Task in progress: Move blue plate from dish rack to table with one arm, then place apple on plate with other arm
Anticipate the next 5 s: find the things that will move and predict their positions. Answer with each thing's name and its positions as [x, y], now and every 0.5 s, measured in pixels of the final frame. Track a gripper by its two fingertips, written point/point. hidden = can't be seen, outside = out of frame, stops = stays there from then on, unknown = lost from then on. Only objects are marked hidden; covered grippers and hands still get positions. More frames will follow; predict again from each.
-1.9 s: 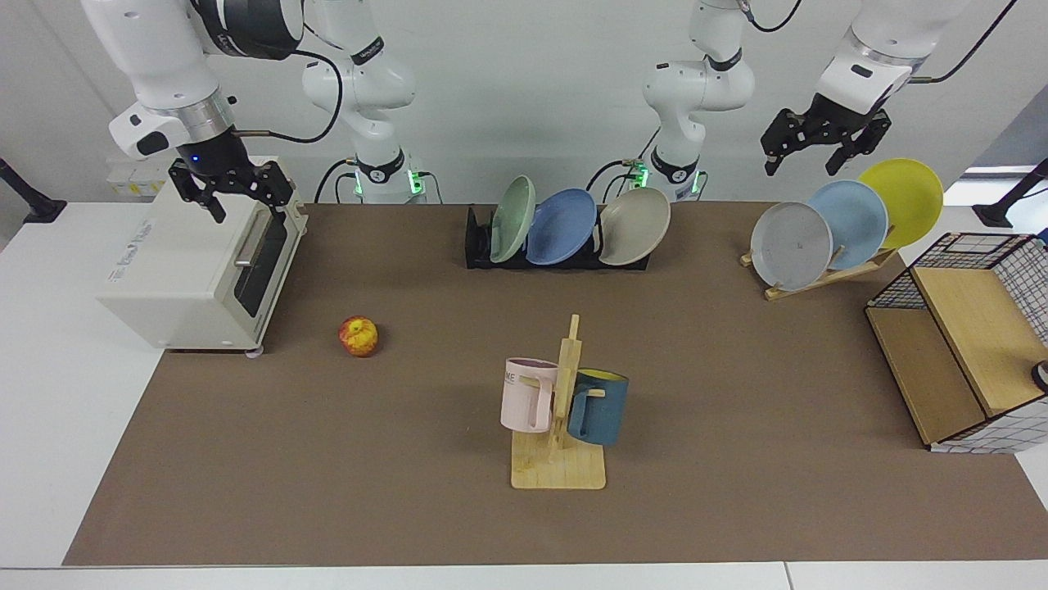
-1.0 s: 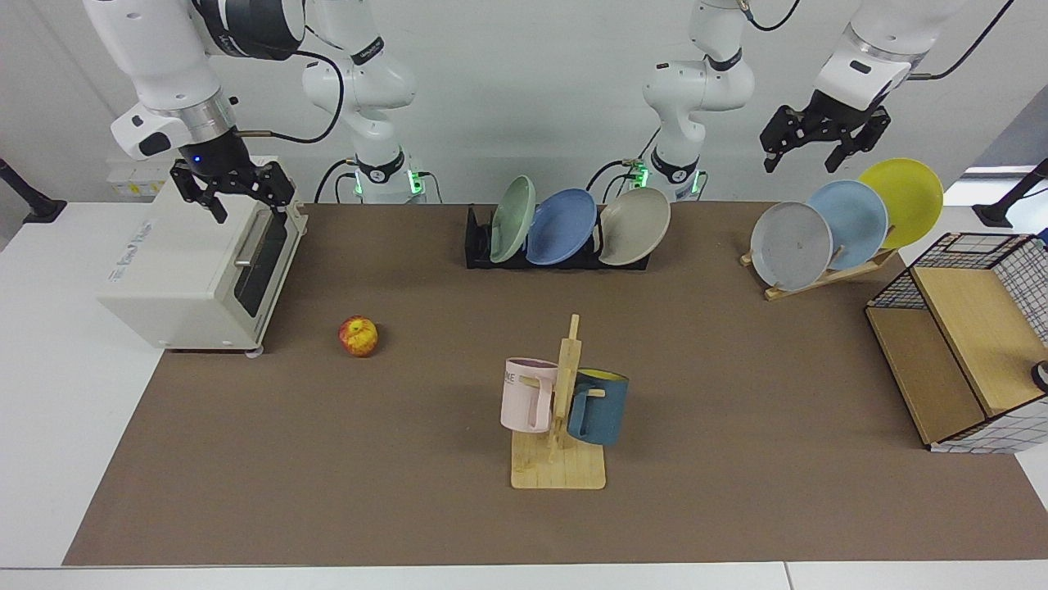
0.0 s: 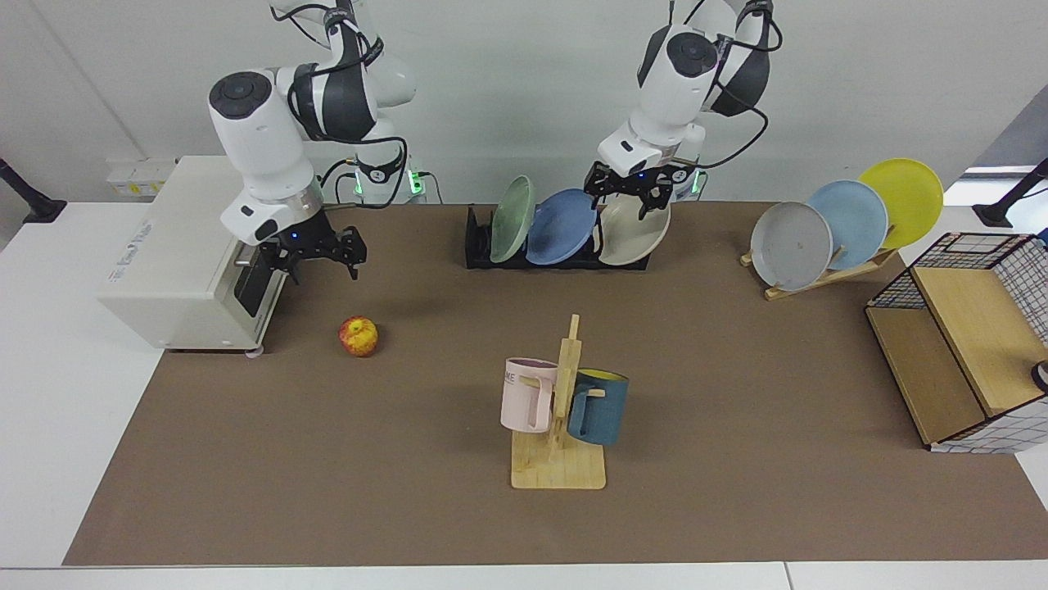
blue plate: [560, 226] [560, 226] [560, 226] [569, 217] [592, 218] [616, 268] [615, 309] [585, 322] [555, 318] [539, 322] [540, 323]
red and yellow apple: [359, 336] [359, 336] [359, 336] [359, 336] [357, 336] [360, 337] [362, 338] [361, 339] [358, 340] [355, 342] [403, 330]
left gripper: [295, 282]/[355, 277] [309, 309]/[364, 304] [317, 323]/[369, 317] [326, 330]/[374, 324] [329, 334]/[377, 328] [338, 338]/[383, 333] [341, 341]/[386, 337] [338, 345]/[384, 340] [337, 347]/[380, 342] [337, 349]/[377, 343] [384, 338]/[425, 332]
right gripper: [594, 208]/[640, 218] [571, 213]/[614, 224] [563, 216]/[601, 227] [575, 198]/[597, 207] [604, 197]/[615, 203] [633, 248]/[641, 246] [635, 292]/[641, 285] [607, 309]/[611, 301] [580, 302]/[587, 299] [565, 299]/[592, 307] [614, 276]/[663, 285]

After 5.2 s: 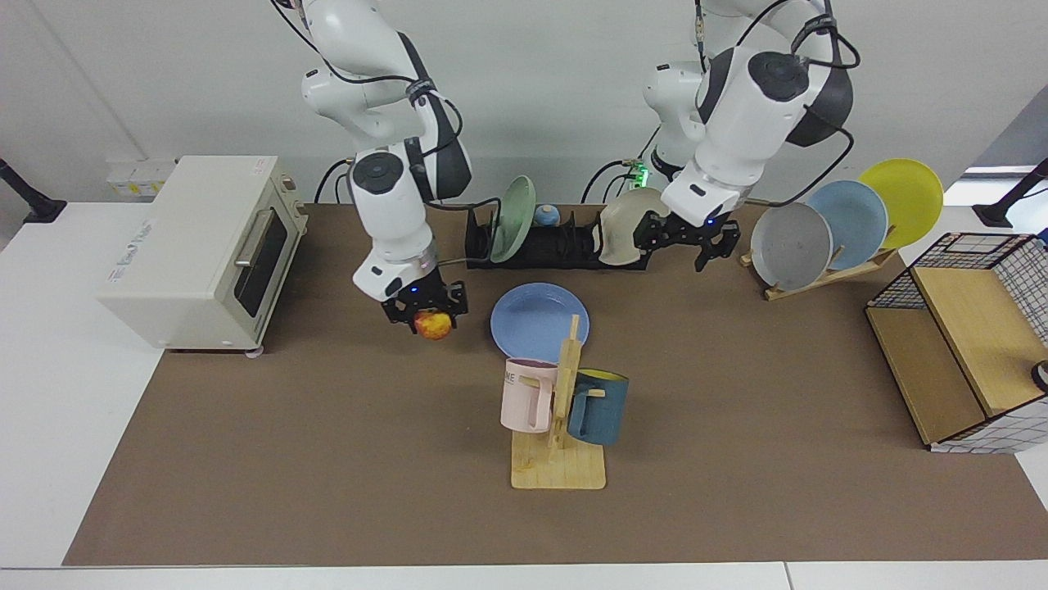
red and yellow apple: [432, 323] [524, 284] [539, 289] [536, 297] [537, 306] stops
left gripper: [413, 331]/[454, 325] [505, 294]/[546, 287] [521, 299]/[559, 292] [518, 307]/[556, 300] [519, 314]/[558, 308] [526, 316]/[566, 310] [493, 315]/[538, 308] [423, 311]/[477, 304] [316, 264]/[376, 258] [284, 247]/[347, 242] [271, 243]/[335, 239]
right gripper: [644, 262]/[698, 270] [681, 234]/[740, 239] [677, 208]/[737, 211] [679, 200]/[740, 204] [686, 200]/[747, 205] [691, 200]/[752, 205] [696, 200]/[758, 205] [707, 201]/[770, 206] [714, 202]/[778, 206] [725, 203]/[791, 205] [726, 200]/[791, 202]

